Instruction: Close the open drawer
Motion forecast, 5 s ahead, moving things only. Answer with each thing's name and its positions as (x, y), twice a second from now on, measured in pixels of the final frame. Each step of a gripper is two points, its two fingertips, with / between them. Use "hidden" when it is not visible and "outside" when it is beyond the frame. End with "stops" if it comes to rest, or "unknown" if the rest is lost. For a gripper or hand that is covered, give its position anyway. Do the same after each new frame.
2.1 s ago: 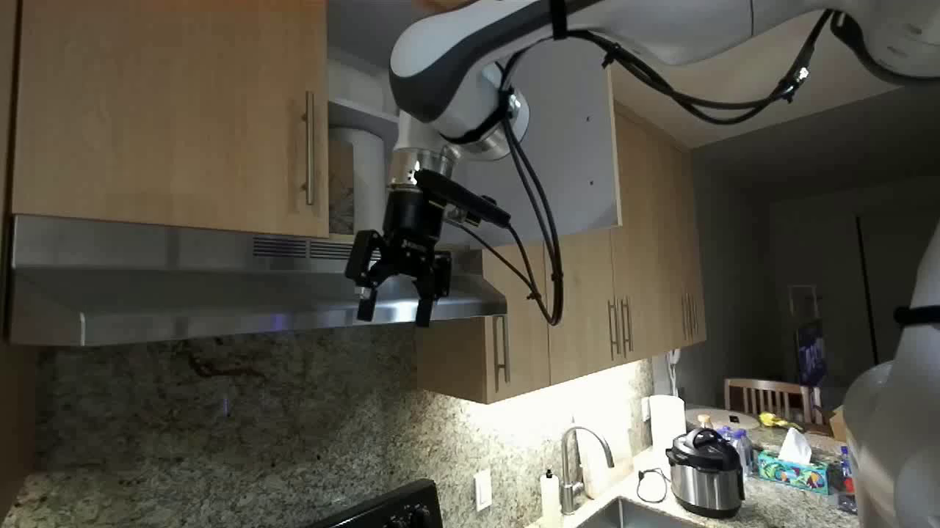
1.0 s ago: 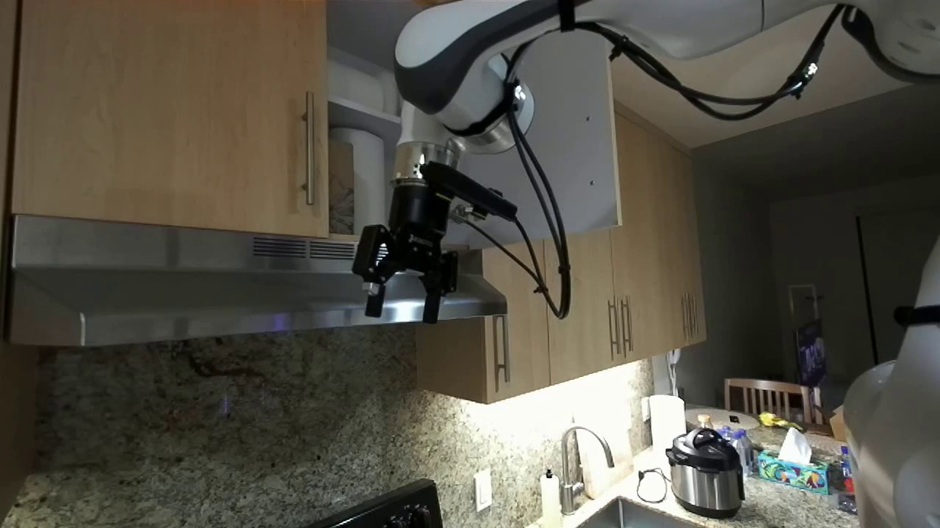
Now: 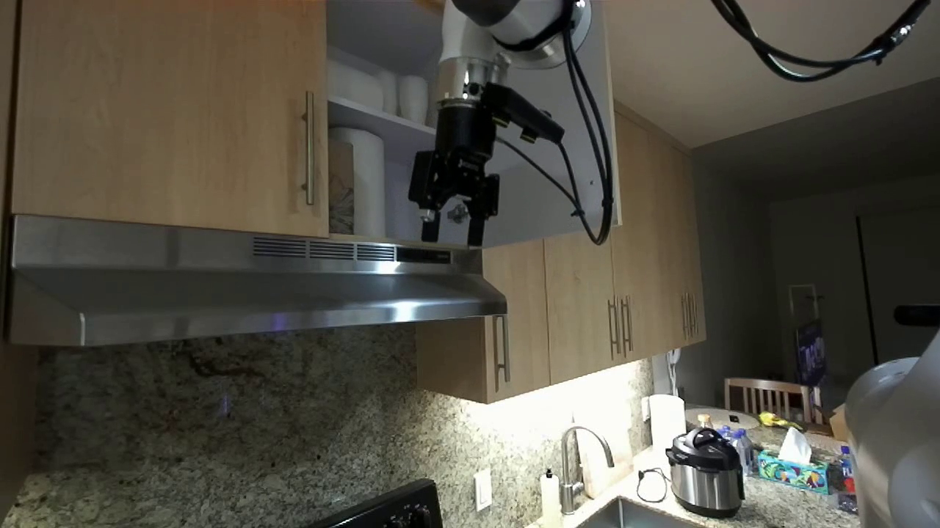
gripper: (473, 247)/(431, 244) (496, 206)/(455, 199) (494, 209)/(453, 203) (512, 177)/(472, 168) (549, 142)/(513, 138) (590, 110)/(552, 110) (626, 97)/(583, 95) (639, 80)/(592, 75) (638, 85)/(594, 78) (609, 95)/(568, 81) (586, 93)/(549, 72)

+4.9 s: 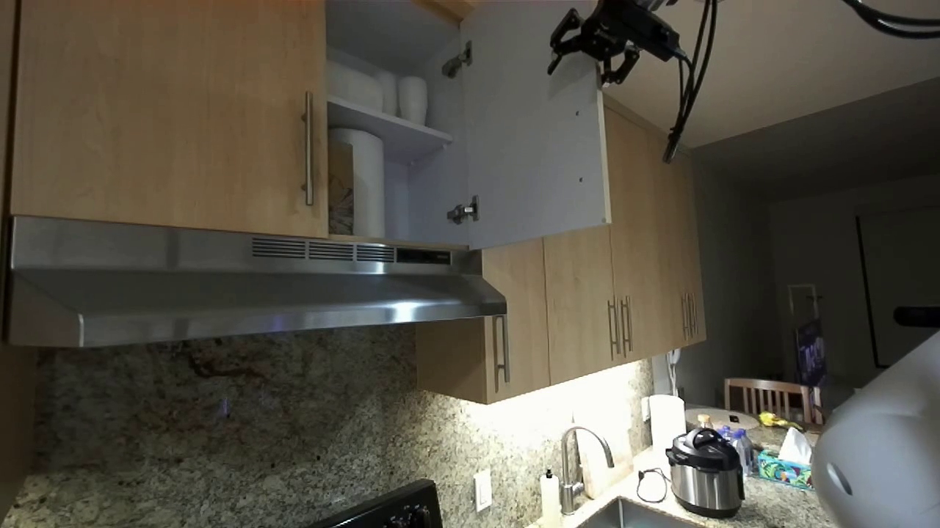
wooden cabinet door: (533, 113) (528, 111) (522, 110) (512, 108) (495, 106) (482, 106) (473, 106) (464, 106) stops
gripper: (589, 94)/(551, 73) (574, 87)/(537, 62) (563, 85)/(526, 58) (542, 78)/(504, 51) (511, 79)/(473, 50) (493, 83)/(454, 55) (477, 72)/(438, 43) (461, 47)/(422, 16) (472, 25)/outside (494, 12)/outside (499, 43)/(468, 4)

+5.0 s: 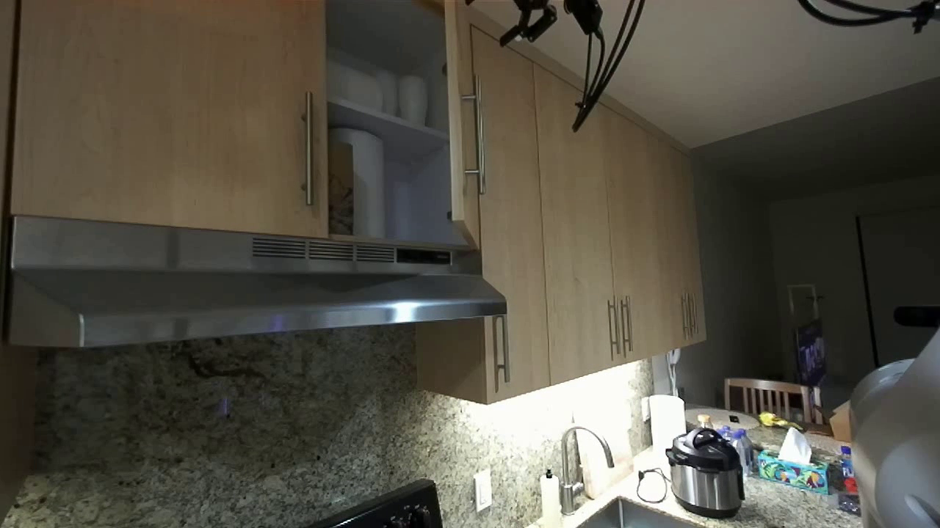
wooden cabinet door: (461, 106) (453, 107) (442, 108) (432, 110) (425, 111) (419, 112) (412, 114) (406, 115) stops
gripper: (499, 43)/(468, 4) (483, 65)/(451, 30) (461, 83)/(426, 50) (448, 89)/(411, 59) (433, 98)/(393, 71) (423, 111)/(383, 86) (409, 120)/(368, 95) (421, 118)/(381, 93) (464, 133)/(423, 110) (493, 184)/(450, 168) (533, 217)/(491, 210)

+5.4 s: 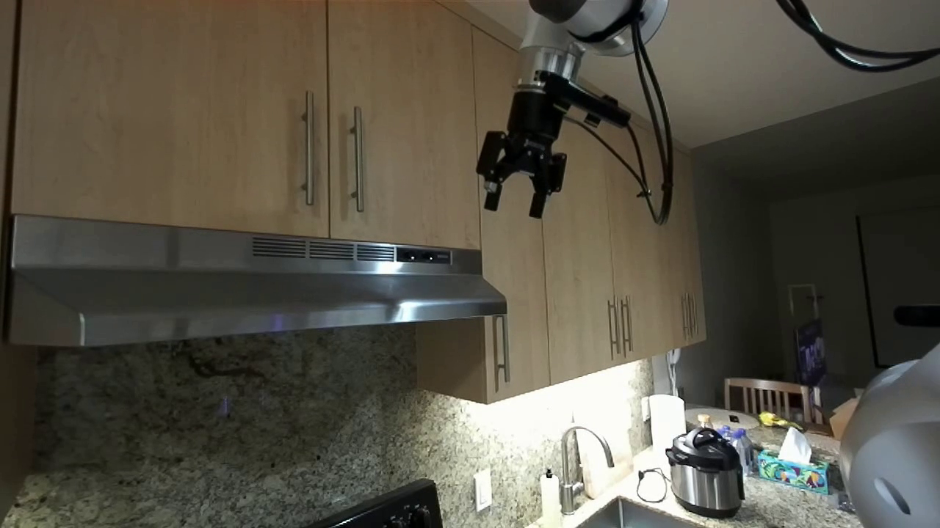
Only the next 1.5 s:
gripper: (534, 218)/(492, 211) (543, 228)/(501, 222) (570, 273)/(527, 272) (581, 319)/(530, 324)

